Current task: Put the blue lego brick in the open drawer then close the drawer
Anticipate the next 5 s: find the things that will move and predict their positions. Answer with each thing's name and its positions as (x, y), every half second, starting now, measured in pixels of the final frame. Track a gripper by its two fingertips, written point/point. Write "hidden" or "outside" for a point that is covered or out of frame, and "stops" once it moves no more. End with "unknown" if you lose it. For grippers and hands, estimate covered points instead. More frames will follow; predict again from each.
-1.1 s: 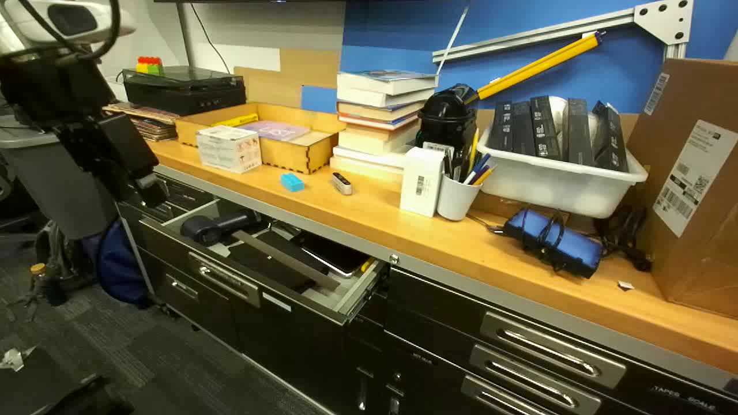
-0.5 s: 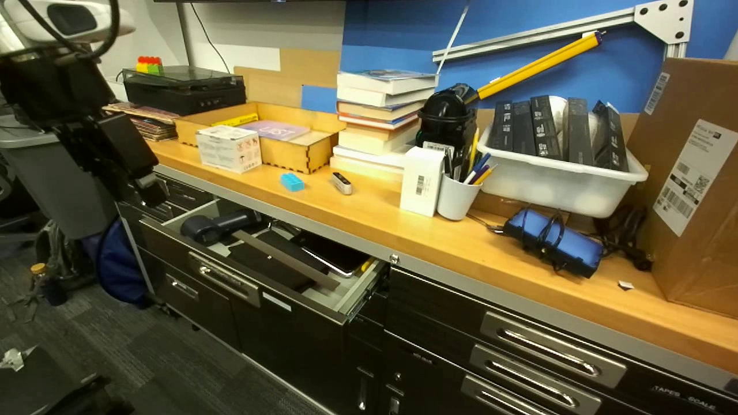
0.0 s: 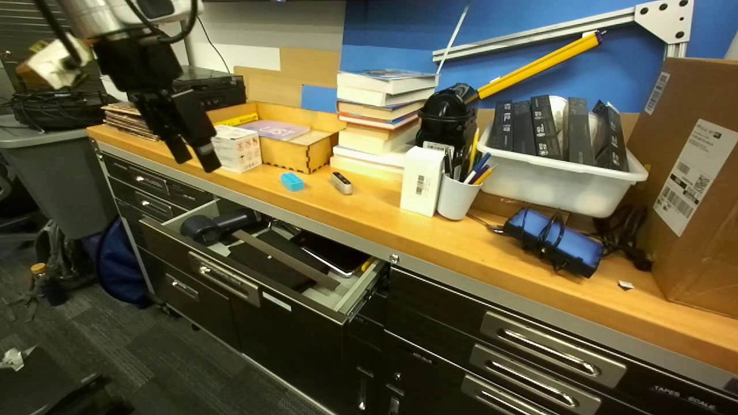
blue lego brick: (292, 182) (292, 182) (292, 182) (292, 182) (292, 182) (291, 181) (286, 183) (267, 218) (263, 248) (263, 256) (263, 256)
gripper: (214, 169)/(187, 162) (261, 167)/(237, 158) (282, 174)/(263, 166) (302, 177)/(283, 169) (306, 182)/(289, 174) (299, 190)/(286, 182) (295, 189)/(283, 182) (273, 221)/(262, 211) (258, 238)/(246, 224) (242, 258)/(232, 241) (222, 296)/(213, 277)

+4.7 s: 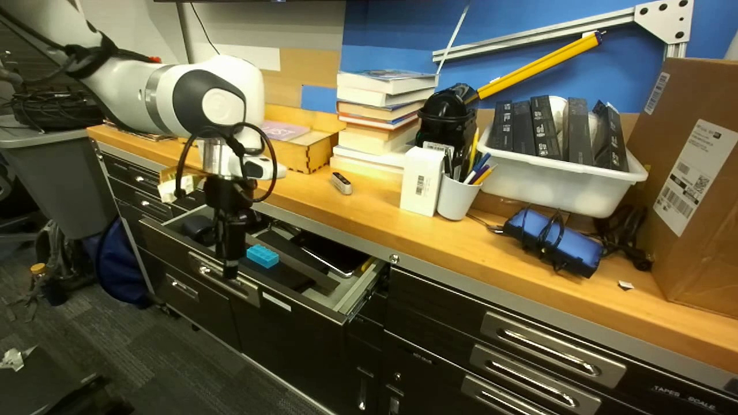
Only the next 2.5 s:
blue lego brick: (263, 256) (263, 256) (277, 247) (294, 235) hidden hidden
black drawer with metal handle: (265, 261) (265, 261) (276, 256) (292, 249) (300, 244) (300, 244)
gripper: (231, 278)/(222, 259) (220, 306)/(210, 288) (237, 287)/(226, 273) (264, 262)/(257, 250) (280, 250)/(274, 238) (271, 238)/(266, 227)

